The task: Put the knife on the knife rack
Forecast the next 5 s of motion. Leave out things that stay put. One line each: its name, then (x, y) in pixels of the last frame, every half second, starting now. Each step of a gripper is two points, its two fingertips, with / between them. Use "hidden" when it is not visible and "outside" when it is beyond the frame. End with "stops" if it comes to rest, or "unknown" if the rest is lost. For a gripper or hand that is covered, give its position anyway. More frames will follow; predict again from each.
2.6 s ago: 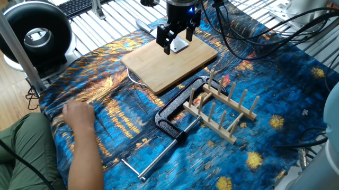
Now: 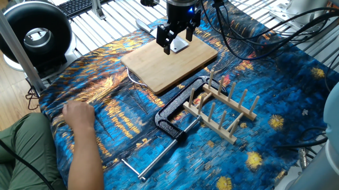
gripper: (168, 53)/(188, 41) (176, 50)/(176, 50) (170, 48)/(170, 48) (171, 48)/(172, 48) (171, 48)/(171, 48) (171, 48)/(171, 48) (171, 48)/(171, 48) (170, 49)/(172, 48) (166, 50)/(178, 43) stops

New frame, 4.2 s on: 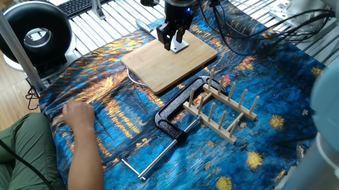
gripper: (167, 49)/(177, 42) (166, 51)/(176, 44) (166, 50)/(178, 42) (166, 47)/(178, 39) (167, 45)/(177, 36) (166, 47)/(176, 38) (166, 46)/(176, 37) (163, 43)/(175, 34) (163, 37)/(173, 28) (160, 39)/(170, 30) (158, 43)/(169, 35)

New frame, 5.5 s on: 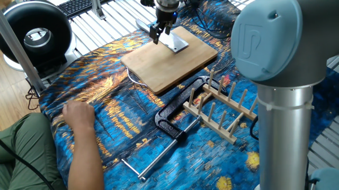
gripper: (155, 43)/(166, 35) (155, 40)/(166, 32) (152, 35)/(164, 26) (151, 31)/(163, 24) (150, 28)/(162, 19) (153, 28)/(163, 19) (156, 29)/(166, 20) (156, 27)/(166, 18) (153, 26)/(162, 18) (147, 28)/(157, 20) (145, 31)/(154, 23)

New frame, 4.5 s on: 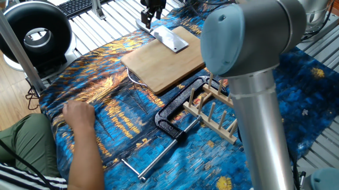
steel cleaver knife: (165, 37) (165, 37) (165, 37) (165, 37) (165, 37) (166, 36) (168, 35) (170, 32) stops
gripper: (147, 28)/(157, 20) (145, 31)/(154, 23) (144, 33)/(153, 24) (145, 33)/(153, 25) (145, 33)/(153, 25) (146, 32)/(152, 26) (147, 31)/(153, 26) (149, 30)/(154, 25) (152, 28)/(156, 24) stops

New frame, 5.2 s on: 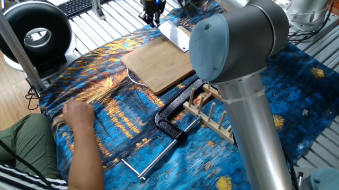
steel cleaver knife: (171, 33) (169, 36) (163, 41) (158, 46) (150, 51) (147, 52) (146, 52) (145, 55) stops
gripper: (153, 26)/(156, 24) (152, 27)/(154, 25) (146, 30)/(149, 28) (139, 34)/(141, 34) (133, 39)/(135, 38) (129, 42)/(132, 41) (127, 45)/(132, 44) (123, 46)/(133, 43) (122, 46)/(134, 42) (126, 45)/(138, 41) (129, 45)/(140, 41)

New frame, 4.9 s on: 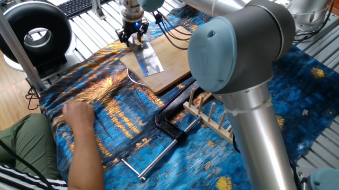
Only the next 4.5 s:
steel cleaver knife: (145, 56) (146, 55) (147, 55) (147, 55) (156, 51) (162, 49) (164, 47) (165, 49) (163, 50) (160, 51)
gripper: (128, 45)/(139, 41) (129, 44)/(140, 40) (130, 43)/(141, 38) (132, 42)/(140, 39) (135, 42)/(140, 39) (140, 39)/(143, 37) (144, 35)/(144, 35) (145, 35)/(145, 34) (142, 33)/(142, 33) (140, 32)/(140, 32)

